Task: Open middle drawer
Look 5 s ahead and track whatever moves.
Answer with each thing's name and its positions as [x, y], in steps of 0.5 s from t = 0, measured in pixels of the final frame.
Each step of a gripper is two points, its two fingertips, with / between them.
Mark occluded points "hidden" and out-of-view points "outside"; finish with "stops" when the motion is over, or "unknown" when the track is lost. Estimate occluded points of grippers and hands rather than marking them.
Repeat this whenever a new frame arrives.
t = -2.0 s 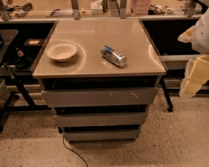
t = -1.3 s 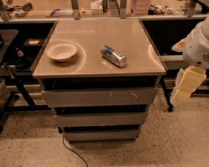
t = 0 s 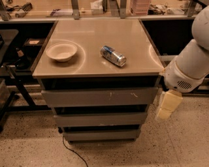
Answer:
robot gripper: [159, 120]/[160, 74] [147, 136]/[151, 92] [135, 145]/[142, 104] [129, 145]/[137, 107] [123, 146]/[132, 110] [119, 145]/[129, 112] [116, 142]/[127, 112] [114, 140]/[126, 113] [113, 139]/[124, 113] [113, 139]/[122, 113] [112, 137]/[121, 113]

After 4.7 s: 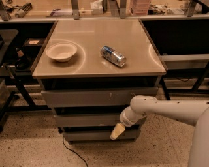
gray middle drawer: [100, 110] [100, 110] [100, 111] [100, 112] [101, 114] [101, 116] [101, 119] [101, 121] stops
robot gripper: [112, 138]/[122, 113] [112, 137]/[121, 112] [113, 138]/[121, 113] [113, 139]/[121, 115] [114, 141]/[121, 117] [116, 146]/[124, 120] [120, 152]/[127, 124] [124, 158]/[131, 128] [122, 154]/[129, 124] [118, 147]/[126, 120] [115, 144]/[122, 119]

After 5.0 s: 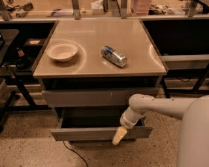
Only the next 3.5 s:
gray middle drawer: [101, 121] [101, 121] [101, 122] [101, 124] [101, 128] [101, 132] [101, 137] [101, 138]
robot gripper: [115, 144]/[122, 119] [117, 146]/[124, 122] [119, 149]/[125, 125] [121, 153]/[128, 129] [124, 160]/[132, 134] [128, 166]/[136, 140] [134, 166]/[142, 147] [141, 166]/[149, 154]

